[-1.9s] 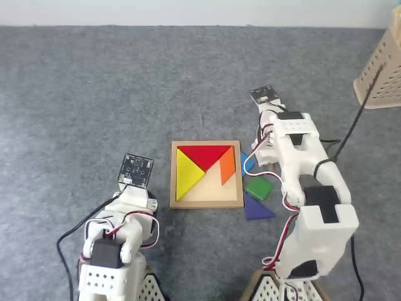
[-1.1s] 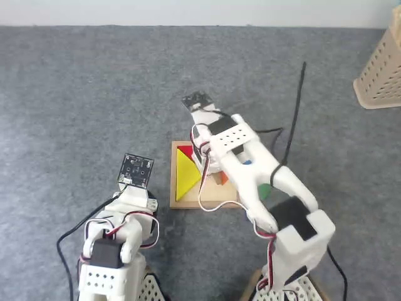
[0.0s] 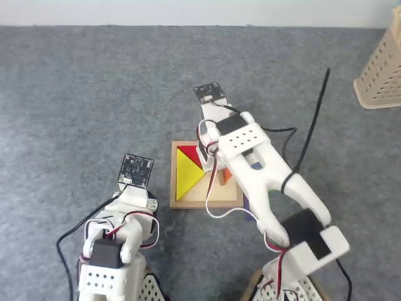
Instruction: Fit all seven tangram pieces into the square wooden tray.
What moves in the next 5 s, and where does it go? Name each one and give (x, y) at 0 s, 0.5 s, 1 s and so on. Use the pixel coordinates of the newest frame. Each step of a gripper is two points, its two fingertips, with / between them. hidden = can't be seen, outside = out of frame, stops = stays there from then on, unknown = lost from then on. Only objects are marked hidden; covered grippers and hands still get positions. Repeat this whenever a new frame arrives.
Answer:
small brown triangle: (221, 176) hidden hidden hidden hidden (215, 181) hidden hidden hidden hidden hidden
right gripper: (214, 171)/(228, 166) (220, 170)/(234, 165) (226, 170)/(240, 165) (224, 172)/(238, 166) (219, 173)/(232, 167) (215, 175)/(229, 168) (209, 181)/(222, 173) (207, 187)/(220, 178) (210, 192)/(223, 182) (213, 196)/(225, 187) (208, 196)/(220, 186)

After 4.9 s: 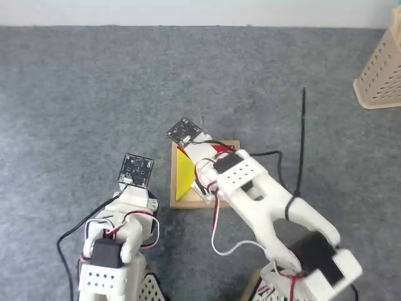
square wooden tray: (206, 174) (206, 178) (206, 180) (206, 180) (206, 180) (207, 187) stops
large yellow triangle: (187, 174) (186, 179) (186, 181) (186, 181) (186, 181) (187, 189) stops
large red triangle: (205, 155) (204, 158) (204, 160) (204, 160) (204, 160) (203, 167) stops
right gripper: (209, 198)/(221, 187) (208, 192)/(220, 182) (211, 183)/(223, 174) (211, 188)/(223, 178) (208, 198)/(219, 187) (209, 198)/(220, 187) (208, 196)/(219, 186) (211, 198)/(222, 188) (212, 204)/(224, 194) (206, 212)/(217, 198) (207, 211)/(216, 200)

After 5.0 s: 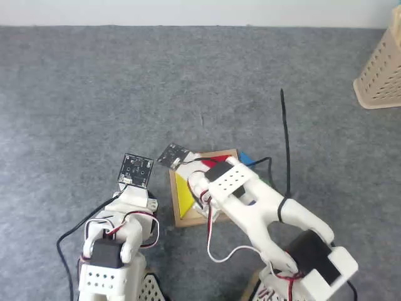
small brown triangle: hidden hidden hidden hidden hidden (212, 171) hidden (212, 196) (212, 196) hidden hidden
right gripper: (207, 211)/(216, 200) (215, 201)/(225, 193) (215, 197)/(225, 189) (211, 187)/(224, 182) (210, 182)/(223, 176) (210, 174)/(223, 167) (204, 186)/(216, 177) (216, 184)/(227, 176) (213, 199)/(223, 188) (211, 205)/(220, 193) (210, 209)/(216, 195)

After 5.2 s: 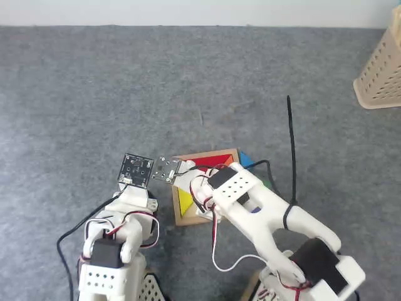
right gripper: (209, 209)/(215, 195) (210, 208)/(214, 196) (215, 201)/(217, 188) (219, 193)/(218, 180) (219, 189)/(213, 177) (218, 201)/(210, 191) (218, 201)/(209, 190) (217, 194)/(208, 183) (218, 186)/(212, 174) (219, 169)/(221, 158) (222, 171)/(229, 162)

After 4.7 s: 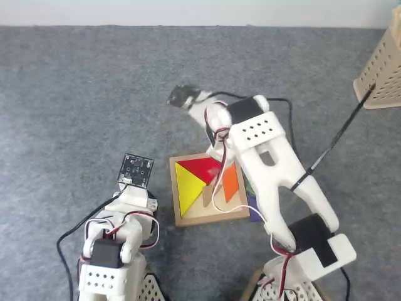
square wooden tray: (209, 187) (209, 187) (209, 187) (209, 187) (209, 187) (209, 187) (211, 184) (212, 181) stops
small brown triangle: (210, 194) (210, 194) (210, 194) (210, 194) hidden hidden hidden hidden hidden (222, 173) (222, 173)
large yellow triangle: (188, 188) (188, 188) (188, 188) (188, 189) (188, 189) (188, 189) (191, 186) (193, 184) stops
orange parallelogram: (230, 181) (230, 181) (230, 180) (229, 177) (229, 176) (229, 176) hidden hidden hidden (233, 167) (233, 167)
right gripper: (219, 160)/(226, 149) (224, 179)/(231, 171) (225, 186)/(232, 179) (230, 176)/(238, 170) (212, 196)/(219, 189) (205, 210)/(210, 203) (215, 197)/(221, 191) (221, 190)/(228, 183) (232, 187)/(241, 179) (259, 190)/(273, 177) (256, 189)/(273, 177)

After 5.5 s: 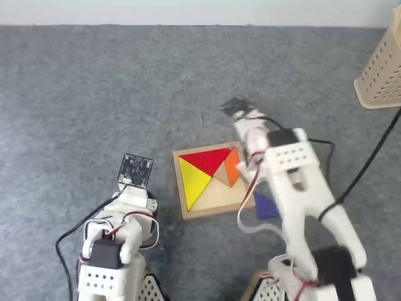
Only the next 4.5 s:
right gripper: (249, 177)/(267, 165) (211, 198)/(227, 184) (208, 201)/(222, 185) (207, 200)/(224, 182) (206, 200)/(225, 181) (235, 176)/(255, 164) (257, 196)/(276, 183) (265, 209)/(283, 196) stops

